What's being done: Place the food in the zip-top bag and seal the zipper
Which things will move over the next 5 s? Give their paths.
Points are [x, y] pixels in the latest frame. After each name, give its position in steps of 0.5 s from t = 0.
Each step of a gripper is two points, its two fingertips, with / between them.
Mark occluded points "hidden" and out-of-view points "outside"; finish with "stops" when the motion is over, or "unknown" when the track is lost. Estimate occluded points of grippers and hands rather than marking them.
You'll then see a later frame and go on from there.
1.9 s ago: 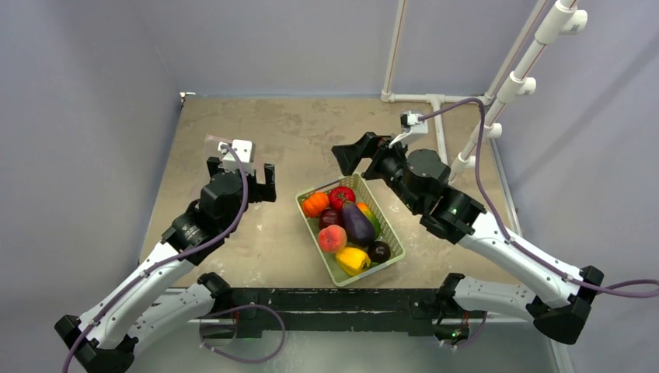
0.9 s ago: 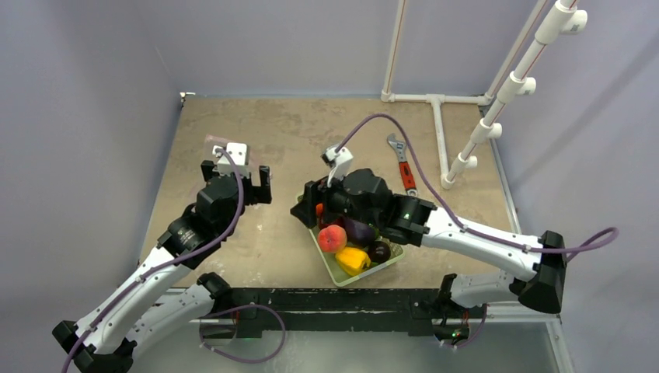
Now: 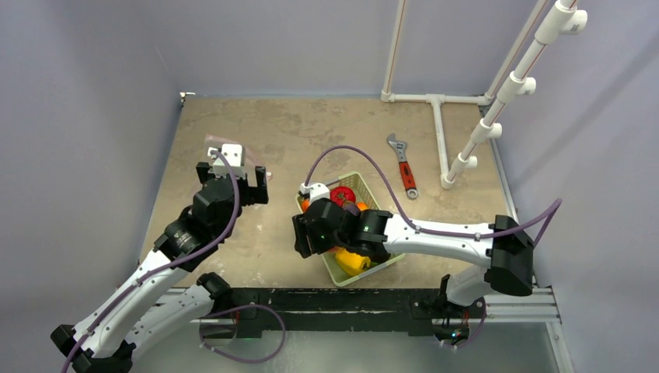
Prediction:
light green plastic basket: [350, 229] [350, 229] [351, 228] [359, 224] [376, 202] [378, 193] stops
purple eggplant: [356, 223] [356, 223] [358, 222] [364, 217] [381, 196] [385, 187] [384, 186] [384, 186] [384, 186] [384, 186] hidden
pink-orange peach: [332, 239] hidden hidden hidden hidden [353, 200] stops
small orange pumpkin: [315, 204] [315, 204] [316, 204] [327, 196] [347, 176] [350, 169] stops
red tomato: [342, 198] [342, 198] [344, 197] [352, 193] [372, 174] [377, 167] [377, 166] hidden hidden hidden [377, 166]
yellow bell pepper: [352, 260] [352, 260] [353, 260] [355, 256] [367, 232] [372, 221] stops
dark round plum: [379, 251] [379, 251] [380, 251] [382, 250] [394, 229] [399, 220] [399, 219] [399, 219] hidden hidden hidden
green-orange mango: [368, 217] [368, 217] [369, 216] [375, 215] hidden hidden hidden [393, 192] hidden [393, 192] hidden
robot's right gripper: [296, 247]/[312, 240] [303, 250]/[319, 244] [310, 249]/[319, 246] [316, 239]/[319, 238] [338, 206]/[338, 206] [341, 195]/[342, 195] [329, 184]/[338, 183] [295, 153]/[314, 148] [260, 143]/[282, 133] [248, 145]/[266, 132] [240, 156]/[252, 144]

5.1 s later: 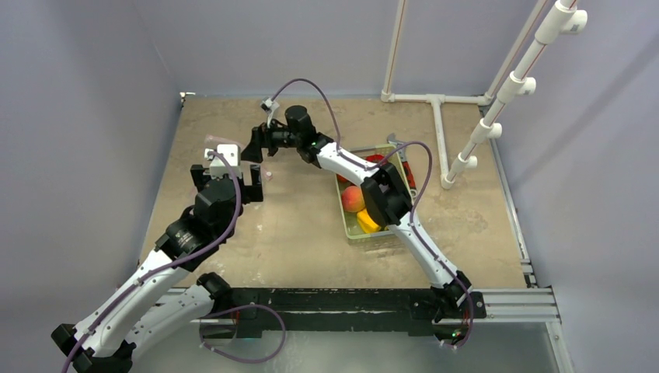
clear zip-top bag with pink zipper: [227, 188] [227, 188] [227, 188] [227, 188] [230, 185] [233, 170] [240, 171] [247, 173] [250, 177] [248, 183] [246, 187]
robot's left gripper: [218, 173]/[254, 173] [218, 173]/[254, 173] [218, 173]/[254, 174] [219, 174]/[255, 174] [220, 174]/[255, 174] [219, 174]/[255, 174] [212, 168]/[248, 164] [213, 161]/[247, 155] [236, 164]/[270, 162] [239, 170]/[273, 168] [237, 171]/[270, 169]
robot's right gripper: [239, 157]/[250, 146] [236, 154]/[246, 145] [239, 156]/[250, 148] [240, 165]/[247, 156] [249, 179]/[249, 178] [247, 162]/[247, 162] [244, 173]/[244, 173] [260, 174]/[260, 174] [257, 188]/[257, 188] [257, 192]/[257, 192] [258, 199]/[258, 199]

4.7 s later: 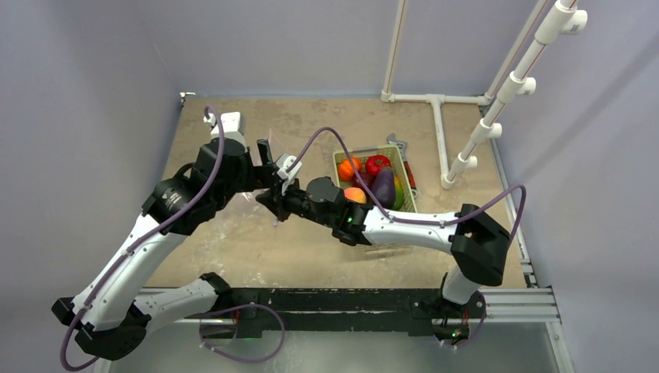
clear zip-top bag with pink zipper: [247, 186] [245, 188] [243, 189] [243, 189] [245, 190] [244, 190] [245, 190] [246, 191] [245, 192] [241, 199] [242, 202]
robot's left gripper: [240, 170]/[274, 168] [235, 176]/[268, 174] [256, 177]/[258, 177] [252, 178]/[252, 178] [248, 177]/[248, 177] [249, 178]/[249, 178] [247, 181]/[247, 181] [242, 179]/[242, 179] stops
robot's right gripper: [256, 198]/[256, 198] [258, 197]/[258, 197] [256, 196]/[256, 196] [254, 200]/[268, 186] [277, 189]/[295, 176] [256, 190]/[277, 182] [269, 174]/[276, 173] [293, 175]/[293, 175] [284, 176]/[286, 176] [266, 178]/[277, 176] [259, 171]/[279, 166]

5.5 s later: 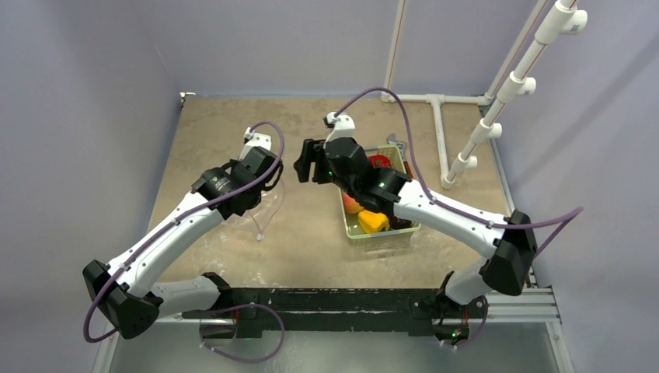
purple eggplant: hidden [384, 186] [384, 186] [384, 186] [384, 186] [380, 181] [363, 165] [315, 186] [300, 193] [285, 200] [272, 200]
robot's left gripper: [242, 186]/[242, 186] [249, 190]/[249, 190] [255, 192]/[255, 192] [260, 192]/[260, 192] [262, 191]/[262, 191] [262, 191]/[262, 191] [262, 191]/[262, 191] stops
robot's right gripper: [296, 163]/[319, 160] [342, 166]/[370, 170] [363, 178]/[392, 186] [372, 181]/[399, 191] [373, 187]/[396, 195] [375, 182]/[394, 188] [358, 165]/[378, 168] [315, 194]/[331, 187] [298, 218]/[312, 207] [280, 212]/[296, 204] [271, 204]/[290, 200]

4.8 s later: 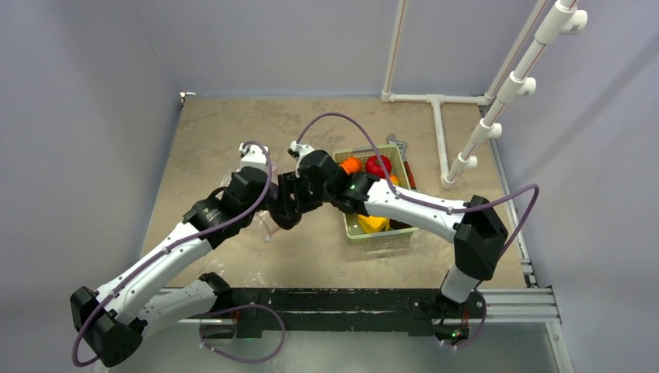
purple eggplant: [276, 204] [266, 193] [251, 202] hidden hidden hidden hidden hidden hidden hidden hidden
pink-orange peach: hidden [353, 200] [353, 200] [353, 200] [353, 200] [353, 200] [353, 200] [354, 202] [358, 204] [358, 196] [338, 187]
robot's right gripper: [275, 210]/[292, 205] [266, 193]/[285, 192] [260, 189]/[286, 189] [277, 181]/[302, 182] [314, 181]/[340, 185] [344, 189]/[370, 195] [345, 192]/[370, 198] [344, 192]/[369, 198] [348, 195]/[366, 199] [353, 184]/[372, 189] [336, 172]/[354, 175]

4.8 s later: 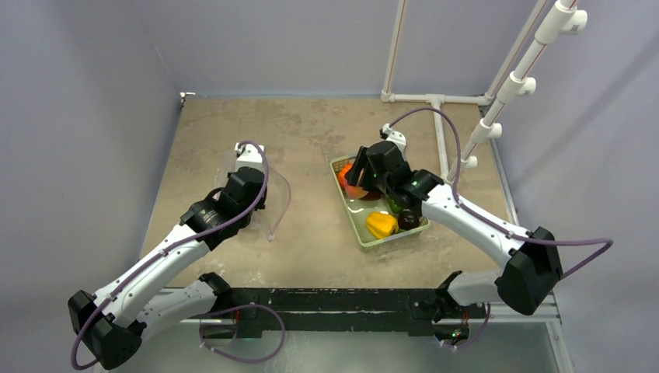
pink-orange peach: [356, 185] [310, 189] [285, 195] [273, 202] [261, 209] stops
robot's right gripper: [349, 175]/[367, 180] [301, 178]/[319, 177] [277, 188]/[295, 185] [264, 189]/[282, 188] [258, 189]/[286, 188] [277, 171]/[306, 173] [324, 162]/[352, 168] [342, 162]/[369, 166] [343, 164]/[369, 166] [338, 167]/[363, 168] [342, 172]/[361, 173]

